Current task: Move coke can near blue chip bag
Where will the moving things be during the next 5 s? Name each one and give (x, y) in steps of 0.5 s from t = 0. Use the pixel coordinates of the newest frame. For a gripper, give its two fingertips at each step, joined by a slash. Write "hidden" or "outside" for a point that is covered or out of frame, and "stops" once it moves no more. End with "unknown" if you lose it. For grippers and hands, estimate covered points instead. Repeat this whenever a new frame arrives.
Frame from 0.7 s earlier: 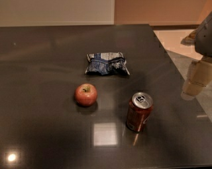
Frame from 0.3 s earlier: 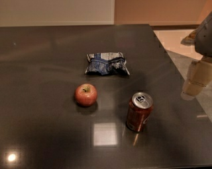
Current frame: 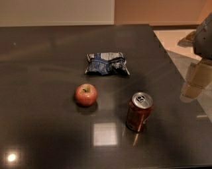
red coke can: (139, 112) (139, 112) (139, 112) (139, 112) (139, 112) (138, 111) (137, 107) (135, 92) (135, 81) (135, 74) (135, 71)
robot gripper: (178, 44)/(185, 101) (162, 55)/(174, 113) (151, 64)/(166, 122) (143, 72)/(160, 129) (134, 80)/(153, 137) (129, 89)/(142, 129) (128, 93)/(134, 118) (128, 79)/(131, 100) (129, 68)/(129, 87) (131, 61)/(128, 78) (133, 58)/(129, 74)

